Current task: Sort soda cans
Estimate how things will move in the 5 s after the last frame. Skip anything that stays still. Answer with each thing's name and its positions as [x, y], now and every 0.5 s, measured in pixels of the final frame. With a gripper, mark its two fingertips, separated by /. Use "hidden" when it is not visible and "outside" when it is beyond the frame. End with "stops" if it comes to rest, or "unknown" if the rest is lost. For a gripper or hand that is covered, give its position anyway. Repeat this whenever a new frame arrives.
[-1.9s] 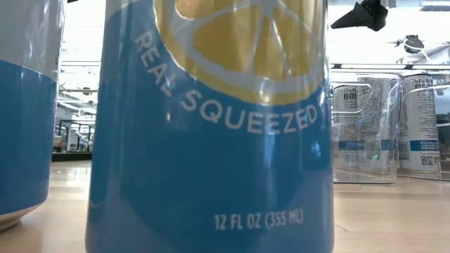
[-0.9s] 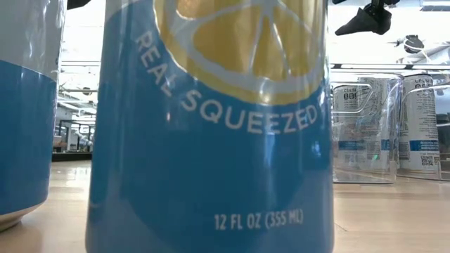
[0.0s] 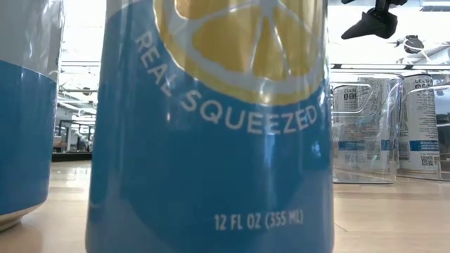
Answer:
blue and white Spindrift lemon can: [0, 74] [0, 74] [0, 74] [0, 74] [0, 74] [0, 74] [0, 74] [0, 74] hidden [0, 0] hidden
robot's left gripper: [224, 7]/outside outside outside outside outside [35, 19]/outside outside outside outside outside outside
robot's right gripper: [342, 3]/[341, 36] outside/[343, 35] outside/[344, 36] [335, 7]/[342, 43] [344, 7]/[341, 45] outside/[349, 40] [369, 0]/[350, 41] [368, 0]/[349, 40] [369, 0]/[348, 40] outside/[347, 38] outside/[338, 28]

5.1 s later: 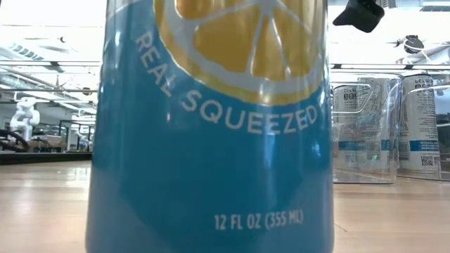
robot's left gripper: outside [174, 56]/[188, 45] [154, 91]/[166, 85] [149, 115]/[165, 113] [158, 118]/[176, 115] [150, 108]/[175, 101] [145, 51]/[171, 30] [124, 27]/outside [159, 23]/outside [129, 36]/outside [114, 29]/outside
robot's right gripper: outside/[335, 23] outside/[329, 25] outside/[328, 26] outside/[329, 27] outside/[329, 27] outside/[329, 26] outside/[326, 21] outside/[320, 31] outside outside outside

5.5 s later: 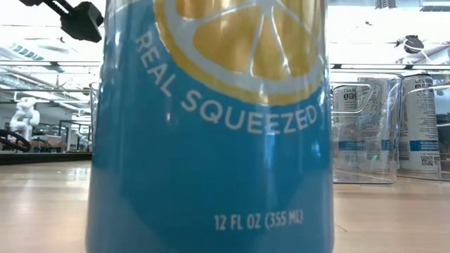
blue and white Spindrift lemon can: [213, 91] [208, 89] [200, 71] [189, 42] [179, 14] [195, 91] [196, 119] [195, 130] stops
robot's left gripper: [105, 30]/outside [99, 32]/outside [93, 38]/outside [94, 37]/outside [98, 38]/outside [100, 39]/outside [101, 39]/outside [101, 39]/[55, 0] [100, 39]/outside [92, 43]/outside [94, 43]/outside
robot's right gripper: outside outside/[219, 7] outside/[225, 26] outside outside [189, 52]/[205, 65] [188, 92]/[204, 97] [185, 89]/[206, 98] [195, 50]/[216, 66] outside/[265, 9] outside

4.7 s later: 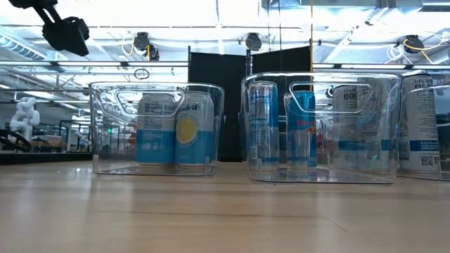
robot's left gripper: [92, 43]/outside [104, 40]/outside [111, 40]/outside [116, 41]/[105, 2] [120, 40]/[112, 4] [119, 40]/[110, 3] [113, 27]/outside outside outside outside outside
robot's right gripper: outside outside [378, 33]/[378, 33] [373, 21]/[373, 21] [362, 32]/[362, 32] [368, 50]/[368, 50] stops

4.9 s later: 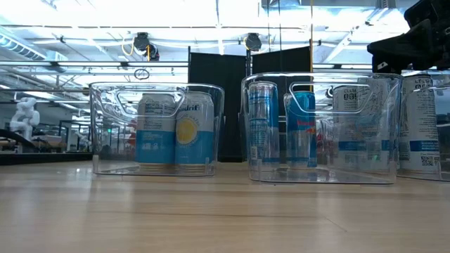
slim blue Red Bull can: hidden hidden hidden hidden hidden [301, 3] [306, 54] [303, 86] [296, 112] [300, 118] [306, 118]
robot's left gripper: outside outside outside outside outside outside [290, 37]/[304, 17] [282, 68]/[296, 56] [281, 87]/[296, 76] [280, 99]/[296, 91] [293, 94]/[312, 85]

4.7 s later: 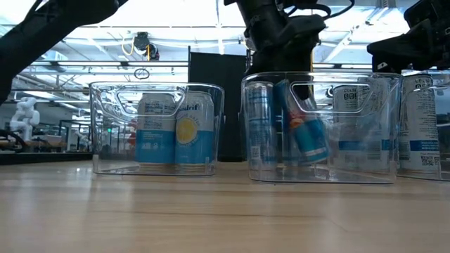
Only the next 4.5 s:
slim blue Red Bull can: [302, 120] [309, 117] [308, 118] [321, 127] [315, 129] stops
robot's left gripper: [284, 98]/[301, 89] [294, 94]/[312, 85] [292, 95]/[311, 85] [287, 96]/[312, 84] [282, 94]/[307, 82] [266, 49]/[279, 31] [246, 41]/[254, 25] [168, 69]/[170, 52] [133, 73]/[122, 53] [124, 40]/[110, 15]

